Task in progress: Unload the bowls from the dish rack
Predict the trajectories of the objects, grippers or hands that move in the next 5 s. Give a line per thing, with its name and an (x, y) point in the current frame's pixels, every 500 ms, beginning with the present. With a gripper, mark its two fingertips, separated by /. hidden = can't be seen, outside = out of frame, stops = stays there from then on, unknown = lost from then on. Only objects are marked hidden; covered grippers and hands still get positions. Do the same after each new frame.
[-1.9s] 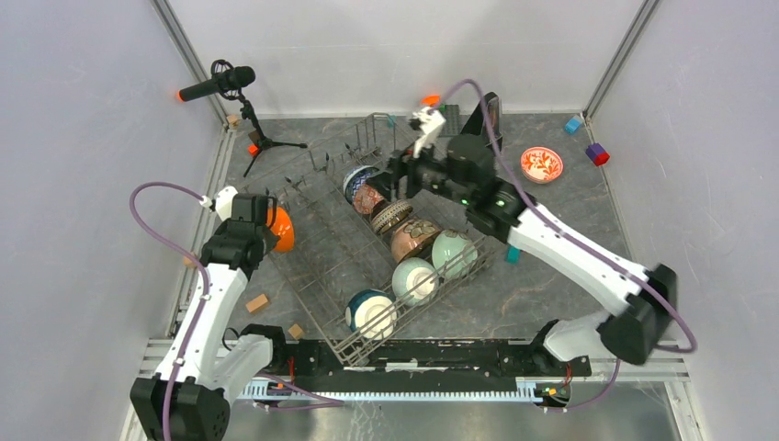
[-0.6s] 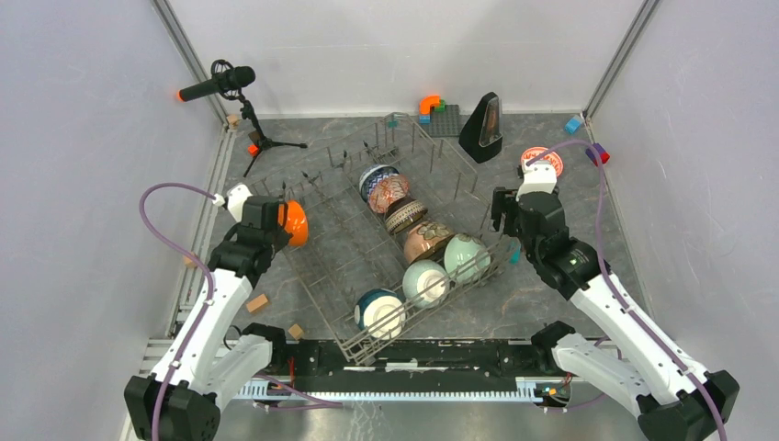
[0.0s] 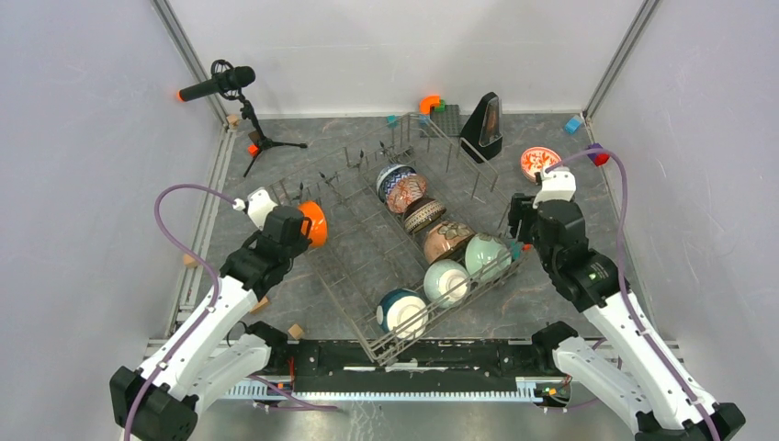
robot's right gripper: (511, 212)/(540, 212) (431, 177)/(456, 166) (343, 194)/(360, 184) (314, 208)/(329, 201) (311, 219)/(322, 214) (313, 220)/(320, 218) (314, 223)/(318, 222) (311, 225)/(313, 225) (314, 224)/(314, 224) (316, 222)/(316, 222) (304, 230)/(306, 229)

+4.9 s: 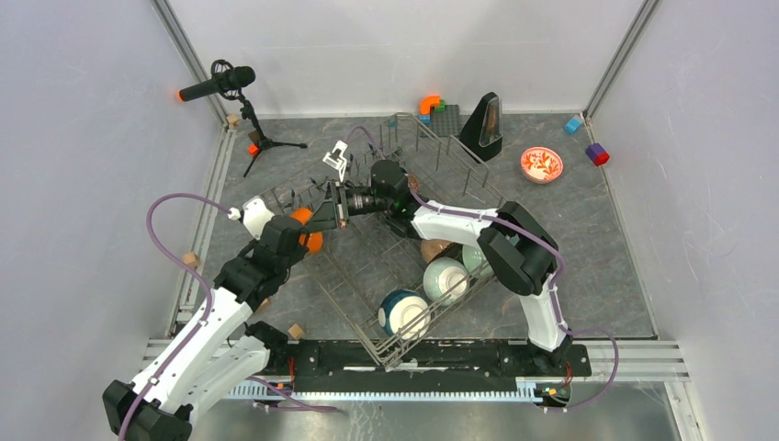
robot's left gripper: (297, 244)/(298, 243) (295, 249)/(302, 245) (277, 242)/(294, 232) (266, 240)/(281, 231) (267, 242)/(277, 237) stops
robot's right gripper: (302, 230)/(303, 229) (305, 215)/(316, 209) (301, 221)/(320, 204) (292, 232)/(314, 208) (292, 239)/(314, 215) (296, 243)/(314, 226) (293, 244)/(316, 225) (296, 238)/(314, 225) (299, 236)/(316, 223) (303, 232)/(319, 221) (288, 210)/(312, 193)

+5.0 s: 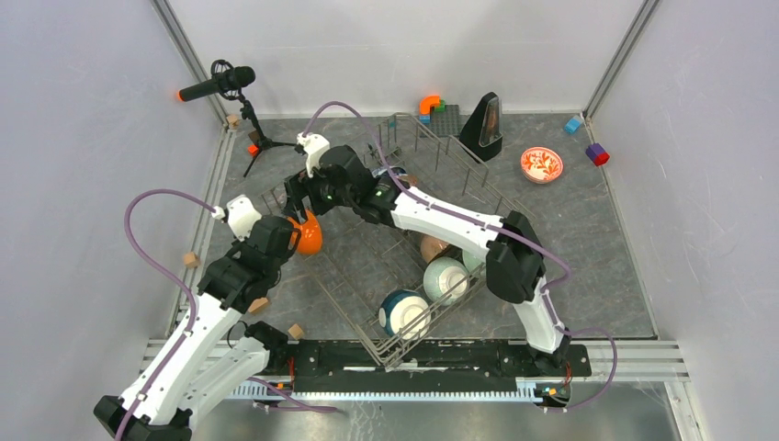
orange bowl with white inside: (304, 233) (304, 234) (303, 235) (303, 235) (304, 235) (305, 229) (310, 216) (322, 208) (366, 207) (387, 250) (397, 259)
robot's left gripper: (271, 247)/(278, 242) (266, 249)/(274, 244) (266, 249)/(273, 244) (265, 249)/(273, 244) (265, 249)/(273, 244) (265, 249)/(273, 244) (265, 249)/(273, 244) (261, 236)/(275, 226) (283, 209)/(310, 193) (335, 203)/(358, 194) (333, 211)/(358, 203)
robot's right gripper: (286, 210)/(311, 193) (291, 228)/(314, 211) (290, 235)/(311, 218) (291, 236)/(310, 222) (292, 234)/(311, 220) (296, 231)/(315, 218) (295, 213)/(313, 200) (308, 205)/(326, 190) (365, 206)/(382, 182) (397, 227)/(397, 227) (400, 225)/(400, 225)

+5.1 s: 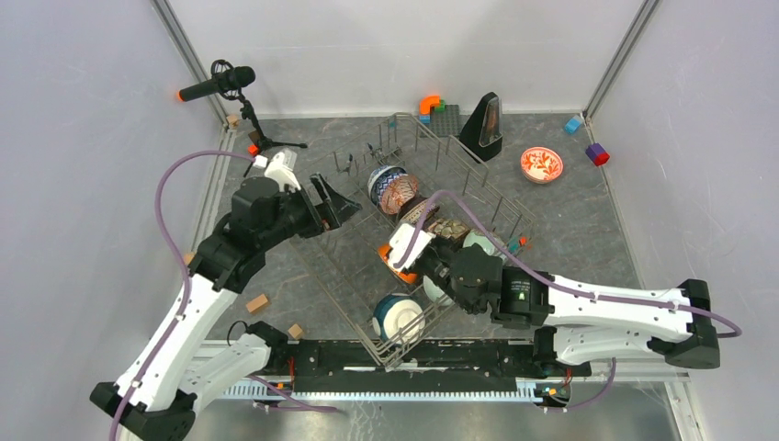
robot's left gripper: (334, 215)/(360, 207) (362, 244)/(384, 233) (378, 252)/(399, 236) (383, 263)/(406, 247) (388, 264)/(405, 252) (391, 263)/(404, 254) (399, 263)/(415, 252) (401, 255)/(408, 251) (406, 250)/(410, 248) (397, 237)/(397, 237) (391, 246)/(415, 239)
robot's right gripper: (401, 222)/(401, 222) (417, 219)/(432, 208) (429, 215)/(447, 207) (441, 212)/(459, 205) (445, 216)/(464, 209) (446, 219)/(465, 211) (447, 218)/(466, 211) (449, 221)/(468, 214) (449, 222)/(469, 214) (439, 228)/(466, 213) (439, 225)/(466, 209)

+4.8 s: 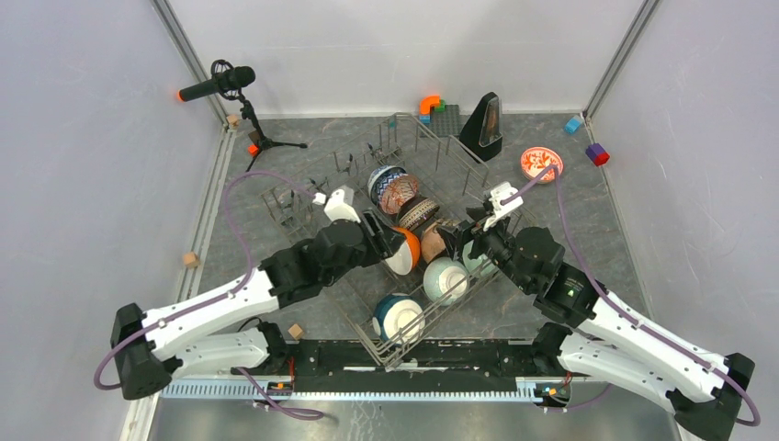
orange bowl with white inside: (403, 250) (403, 252) (404, 252) (397, 236) (370, 188) (361, 190) (360, 207) (362, 214) (361, 219) stops
robot's left gripper: (386, 242)/(404, 236) (403, 248)/(422, 246) (412, 247)/(416, 246) (410, 244)/(410, 244) (384, 201)/(384, 201) (364, 231)/(364, 231) (352, 235)/(352, 235) (349, 240)/(349, 240) stops
robot's right gripper: (438, 225)/(466, 209) (442, 224)/(469, 209) (443, 228)/(470, 213) (442, 229)/(469, 213) (445, 198)/(474, 178) (422, 174)/(450, 155) (397, 171)/(424, 151) (386, 179)/(409, 161) (374, 203)/(389, 187) (375, 212)/(388, 200) (375, 208)/(384, 200)

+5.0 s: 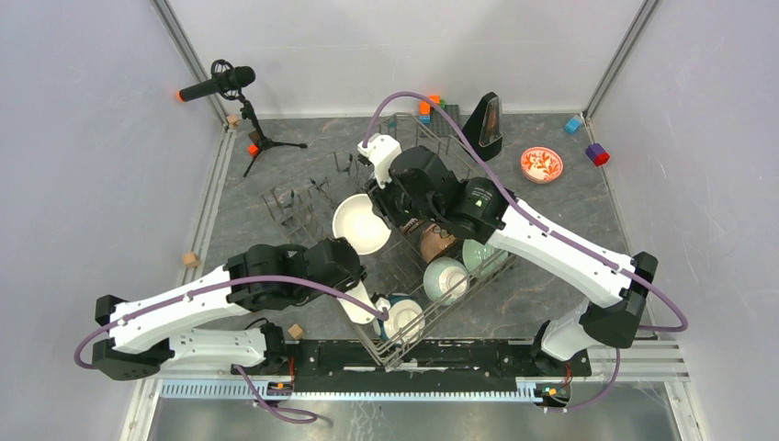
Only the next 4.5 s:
orange bowl with white inside: (362, 224) (366, 224) (406, 221) (419, 238) (411, 227) (409, 227) (405, 227) (405, 233) (403, 234) (419, 205)
robot's left gripper: (344, 243)/(344, 243) (350, 241)/(347, 245) (349, 204)/(360, 245) (354, 221)/(388, 244) (350, 212)/(386, 214) (369, 226)/(401, 229) (384, 227)/(387, 227) (384, 229)/(384, 229) (380, 231)/(380, 231) (362, 227)/(395, 229)
robot's right gripper: (375, 208)/(384, 200) (381, 204)/(381, 204) (430, 198)/(430, 198) (439, 219)/(439, 219) (429, 213)/(429, 213) (428, 211)/(428, 211) (427, 211)/(427, 211) (418, 211)/(433, 203) (420, 218)/(429, 212) (436, 207)/(436, 207)

